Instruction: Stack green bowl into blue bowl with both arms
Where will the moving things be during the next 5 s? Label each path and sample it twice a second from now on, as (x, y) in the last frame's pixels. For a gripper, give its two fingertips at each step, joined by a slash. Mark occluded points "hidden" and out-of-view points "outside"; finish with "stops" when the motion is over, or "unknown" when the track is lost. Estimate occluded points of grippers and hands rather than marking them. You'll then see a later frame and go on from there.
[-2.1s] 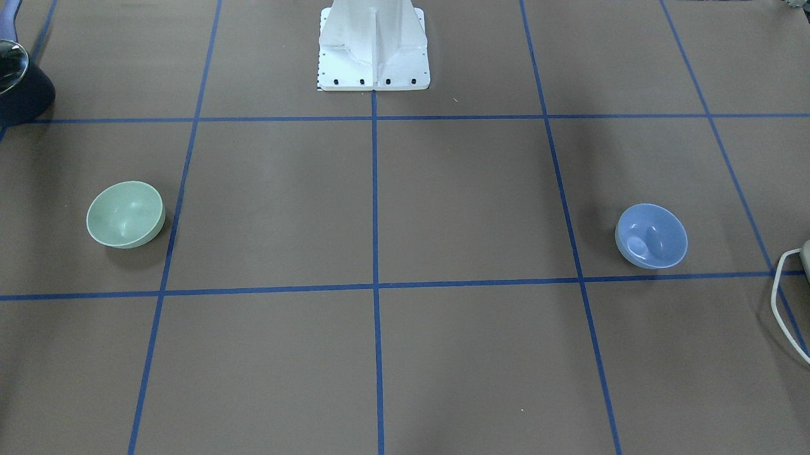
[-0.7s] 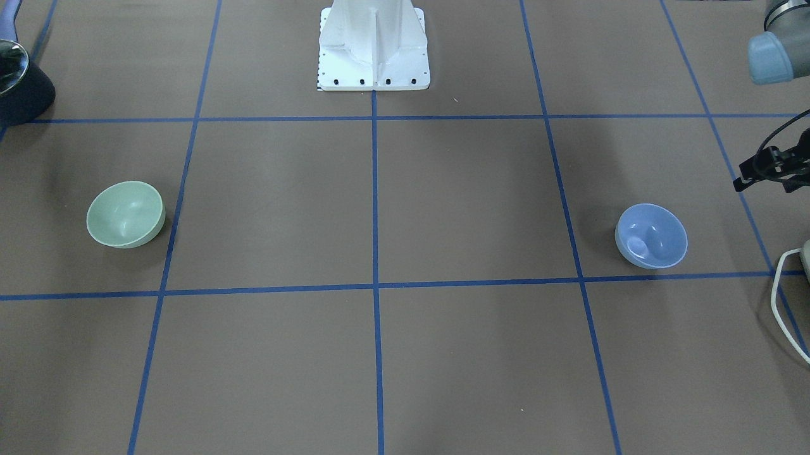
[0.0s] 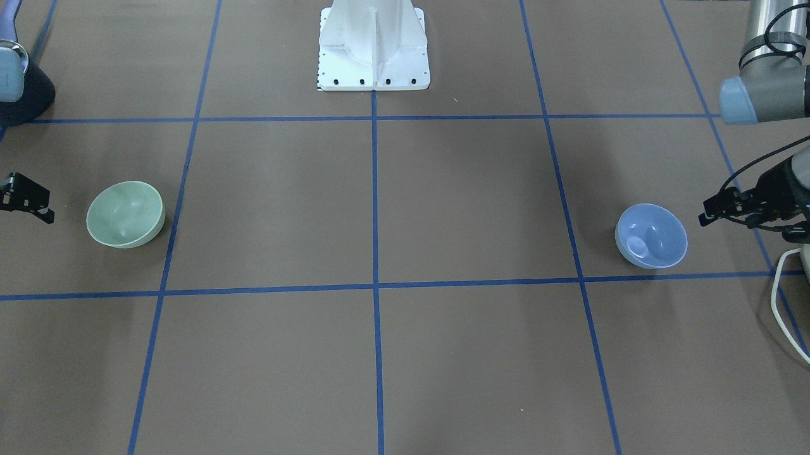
green bowl: (125, 215) (125, 215) (125, 215) (125, 215) (125, 215) (125, 215) (126, 214) (130, 212) (135, 211) (148, 211) (204, 194)
blue bowl: (652, 236) (652, 236) (652, 236) (651, 236) (650, 236) (649, 236) (639, 233) (611, 233) (569, 232) (452, 221) (417, 220)
robot's left gripper: (746, 225)/(702, 222) (717, 235)/(675, 231) (710, 238)/(671, 234) (696, 236)/(664, 234) (686, 236)/(665, 234) (677, 236)/(671, 235) (663, 233)/(662, 233) (633, 232)/(631, 232) (553, 223)/(552, 223) (482, 215)/(480, 215) (434, 210)/(432, 210)
robot's right gripper: (51, 220)/outside (72, 232)/(26, 247) (88, 228)/(46, 242) (110, 219)/(70, 234) (113, 219)/(80, 232) (104, 225)/(92, 229) (99, 228)/(96, 229) (103, 227)/(101, 228) (101, 229)/(99, 230) (113, 225)/(111, 226) (164, 212)/(162, 213)

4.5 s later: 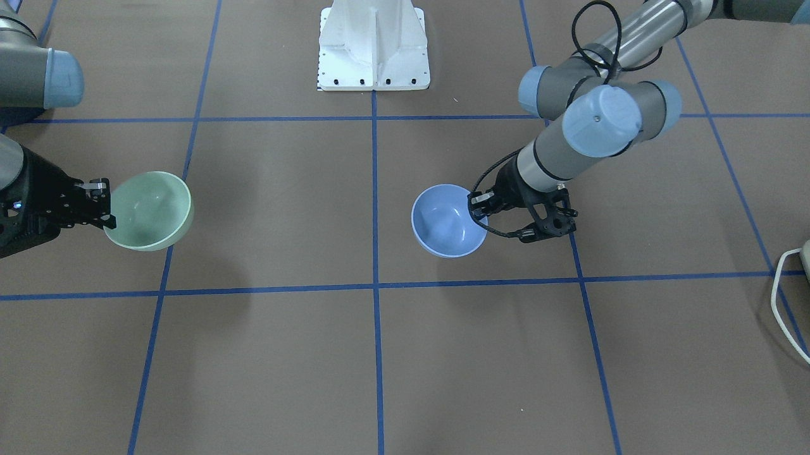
green bowl: (148, 211) (206, 194) (262, 177) (305, 161) (336, 158) (357, 176) (377, 197) (379, 203) (381, 208) (382, 213) (381, 215)
blue bowl: (449, 221) (416, 220) (386, 219) stops
robot's left gripper: (480, 214)/(479, 215) (433, 210)/(431, 210) (416, 211)/(415, 211) (411, 213)/(406, 213) (438, 220)/(405, 222) (507, 235)/(473, 233) (560, 243)/(527, 239) (574, 244)/(541, 240) stops
robot's right gripper: (114, 225)/(112, 226) (167, 212)/(164, 213) (227, 190)/(224, 191) (269, 176)/(267, 177) (301, 173)/(299, 173) (326, 195)/(323, 196) (342, 212)/(340, 213) (347, 217)/(344, 218) (350, 222)/(348, 223) stops

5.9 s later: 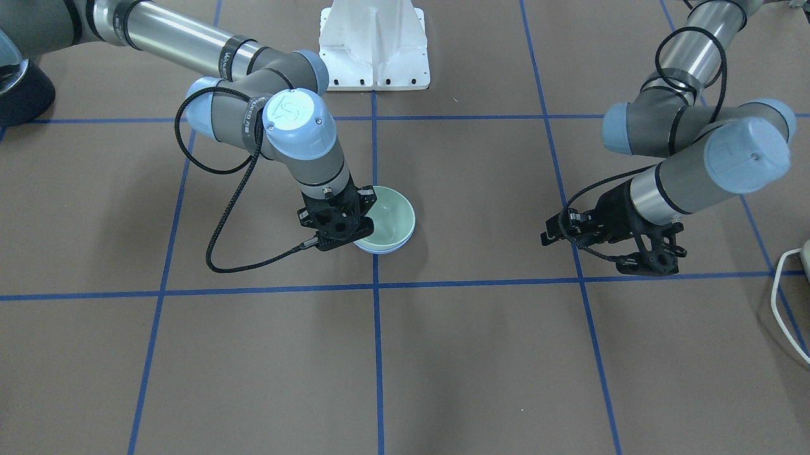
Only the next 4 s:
robot's left gripper: (576, 243)/(542, 240) (581, 245)/(547, 241) (620, 250)/(584, 244) (723, 252)/(678, 237) outside/(781, 211) outside outside outside outside
robot's right gripper: (350, 227)/(345, 229) (362, 224)/(329, 236) (304, 235)/(250, 252) (142, 257)/(78, 271) outside outside outside outside outside

